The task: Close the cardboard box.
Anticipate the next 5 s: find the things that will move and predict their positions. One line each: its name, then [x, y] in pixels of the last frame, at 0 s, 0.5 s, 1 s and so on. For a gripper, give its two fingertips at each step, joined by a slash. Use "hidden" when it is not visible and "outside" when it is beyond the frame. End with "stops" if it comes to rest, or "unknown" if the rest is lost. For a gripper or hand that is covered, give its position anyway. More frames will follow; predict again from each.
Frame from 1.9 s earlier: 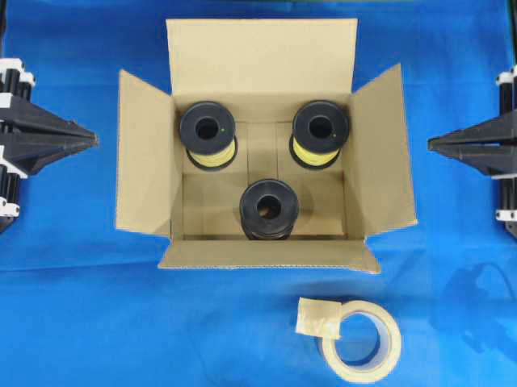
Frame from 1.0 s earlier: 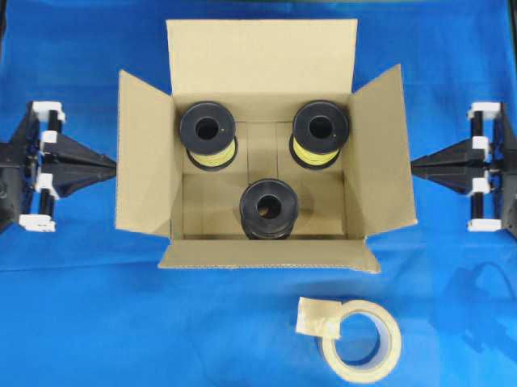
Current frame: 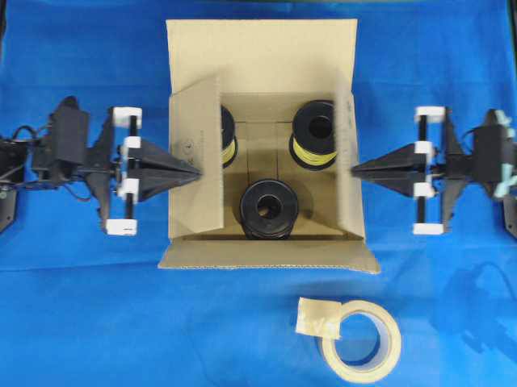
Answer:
cardboard box: [265, 145] [265, 145] [265, 145] [265, 145] [265, 145] [265, 145] [265, 145] [265, 145] [265, 145] [263, 138] [263, 135]
robot's left gripper: [196, 170]/[196, 175] [230, 166]/[230, 170] [234, 172]/[234, 176] [255, 151]/[255, 156] [293, 95]/[294, 100] [295, 91]/[296, 96] [296, 96]/[297, 101] [296, 95]/[297, 100] stops
robot's right gripper: [356, 175]/[356, 169] [317, 176]/[318, 169] [304, 181]/[305, 175] [303, 181]/[304, 174] [304, 184]/[304, 177] [303, 184]/[304, 178] [303, 184]/[304, 178] [318, 184]/[318, 177] [374, 270]/[371, 261] [343, 269]/[341, 261] [330, 192]/[330, 185]

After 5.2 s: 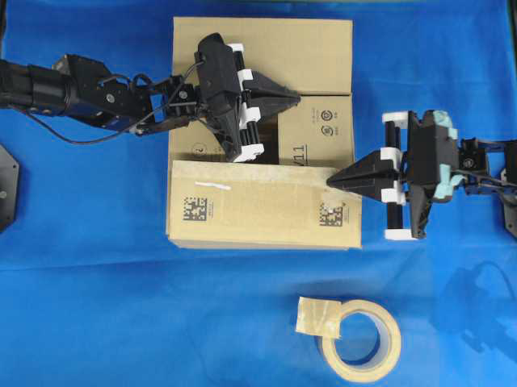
cardboard box: [263, 135] [263, 135] [263, 133] [263, 133] [263, 133] [263, 134] [263, 139] [263, 156] [263, 171] stops
robot's left gripper: [295, 92]/[296, 97] [295, 92]/[296, 96] [300, 71]/[301, 75] outside outside/[273, 3] [266, 12]/[267, 16] [269, 25]/[271, 29] [264, 98]/[265, 102] [255, 128]/[256, 133] [246, 143]/[247, 147] [244, 142]/[246, 146]
robot's right gripper: [331, 192]/[331, 185] [330, 197]/[330, 191] [330, 197]/[330, 191] [330, 197]/[330, 191] [330, 197]/[330, 191] [330, 197]/[330, 191] [329, 197]/[329, 191] [329, 197]/[329, 191] [330, 195]/[330, 189] [329, 192]/[329, 185] [325, 167]/[326, 161]

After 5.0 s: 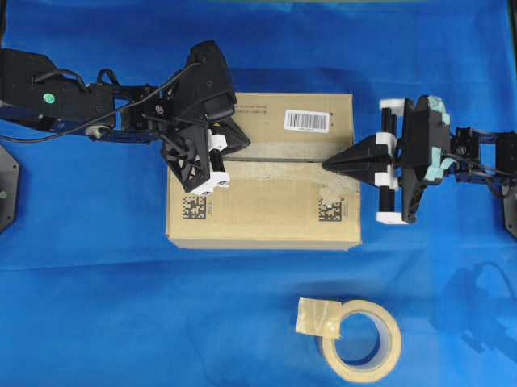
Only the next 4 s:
robot's left gripper: [244, 142]/[246, 146] [241, 145]/[242, 150] [215, 144]/[216, 149] [209, 148]/[210, 153] [211, 154]/[211, 159] [210, 156]/[210, 160] [207, 160]/[207, 165] stops

